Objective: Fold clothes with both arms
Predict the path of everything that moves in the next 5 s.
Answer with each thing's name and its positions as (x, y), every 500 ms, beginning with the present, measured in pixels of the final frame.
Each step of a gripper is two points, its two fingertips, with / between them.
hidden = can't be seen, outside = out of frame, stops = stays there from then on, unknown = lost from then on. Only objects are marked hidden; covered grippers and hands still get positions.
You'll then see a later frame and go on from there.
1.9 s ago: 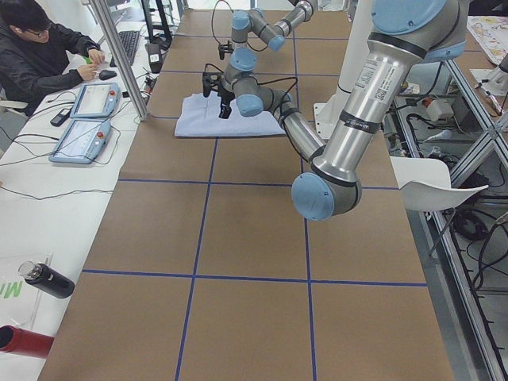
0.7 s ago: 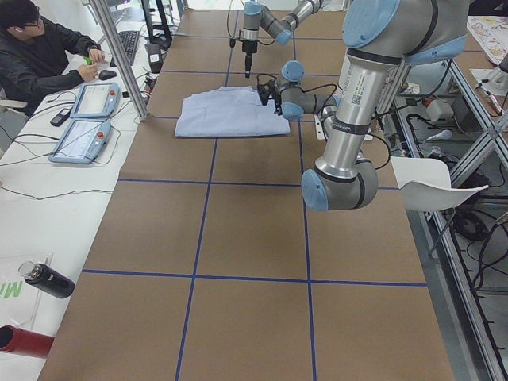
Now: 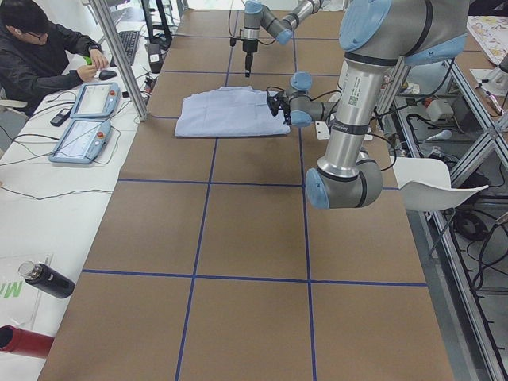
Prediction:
robot's left gripper: (284, 123)/(277, 107) (284, 130)/(277, 115) (285, 132)/(278, 118) (288, 134)/(281, 120) (289, 133)/(283, 121) (287, 131)/(284, 124) (286, 126)/(285, 126) (287, 119)/(287, 119) stops
robot's right gripper: (248, 78)/(249, 73) (248, 78)/(249, 73) (248, 78)/(249, 74) (247, 78)/(249, 73) (247, 78)/(249, 73) (247, 78)/(249, 73) (248, 78)/(249, 74) (255, 86)/(259, 82) (267, 95)/(272, 89) (274, 98)/(280, 90) (277, 100)/(282, 91)

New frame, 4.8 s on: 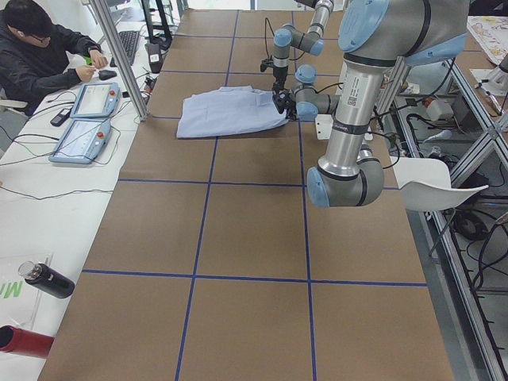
robot's left gripper: (287, 118)/(287, 118) (287, 118)/(287, 118) (287, 118)/(287, 117) (287, 118)/(287, 117) (287, 118)/(287, 117) (287, 118)/(287, 118) (288, 116)/(288, 116) (288, 116)/(288, 116) (290, 116)/(290, 115) (296, 111)/(296, 111) (294, 102)/(294, 102)
robot's right gripper: (276, 99)/(281, 91) (278, 100)/(282, 93) (278, 100)/(282, 93) (279, 100)/(282, 94) (280, 99)/(281, 96) (280, 98)/(280, 98) (281, 96)/(281, 96) (282, 94)/(282, 93) (291, 92)/(291, 92) (293, 92)/(294, 92) (289, 91)/(289, 91)

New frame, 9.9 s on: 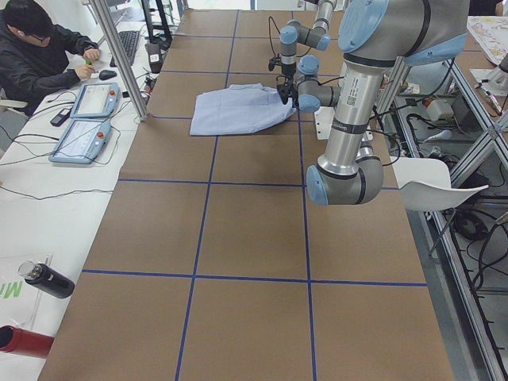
light blue shirt: (240, 110) (244, 110) (247, 110) (248, 111) (242, 112) (238, 113) (234, 115) (231, 116) (227, 115) (224, 114) (220, 112)
robot's left gripper: (294, 106)/(293, 106) (294, 104)/(294, 104) (302, 101)/(302, 101) (303, 97)/(303, 97) (280, 93)/(280, 93) (255, 101)/(255, 101) (237, 105)/(237, 105) (232, 111)/(232, 110) (220, 114)/(219, 113) (208, 118)/(208, 118) (203, 115)/(203, 114)
robot's right gripper: (289, 94)/(289, 94) (289, 92)/(289, 92) (294, 88)/(294, 88) (292, 85)/(292, 85) (269, 79)/(270, 79) (246, 78)/(246, 78) (231, 77)/(231, 77) (225, 82)/(225, 81) (219, 85)/(219, 85) (215, 89)/(215, 89) (212, 87)/(212, 86)

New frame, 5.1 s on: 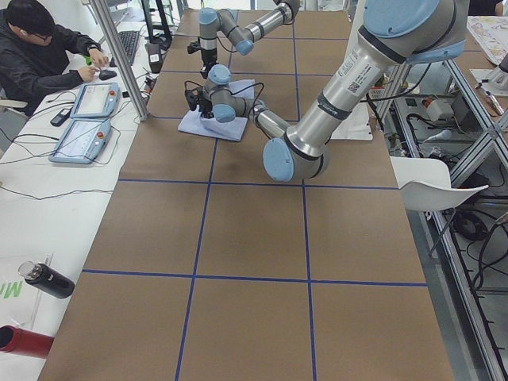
robot's left gripper: (202, 115)/(201, 114) (192, 124)/(185, 108) (195, 132)/(189, 114) (197, 129)/(191, 110) (195, 123)/(189, 104) (192, 114)/(186, 95) (191, 110)/(186, 91) stops
robot's right gripper: (211, 86)/(211, 85) (203, 75)/(212, 71) (207, 82)/(213, 75) (210, 85)/(209, 77) (211, 90)/(209, 82) (218, 91)/(215, 85) (220, 93)/(218, 87) (224, 97)/(222, 93) (224, 97)/(224, 96) (220, 92)/(220, 92) (207, 77)/(207, 77)

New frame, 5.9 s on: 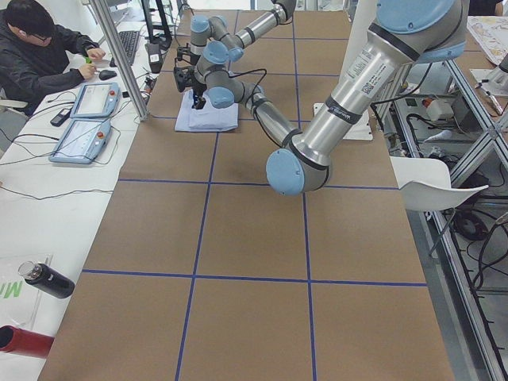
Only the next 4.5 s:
robot's left gripper: (193, 108)/(188, 88) (194, 108)/(189, 88) (194, 109)/(189, 89) (195, 108)/(190, 89) (196, 108)/(191, 89) (198, 108)/(193, 89) (199, 108)/(194, 89) (200, 109)/(196, 90) (205, 124)/(204, 105) (193, 164)/(198, 144)
robot's right gripper: (197, 86)/(197, 86) (197, 90)/(197, 90) (196, 92)/(196, 86) (208, 86)/(208, 79) (220, 86)/(221, 79) (226, 90)/(227, 83) (223, 87)/(224, 80) (219, 78)/(220, 71) (222, 57)/(224, 50) (229, 37)/(228, 28)

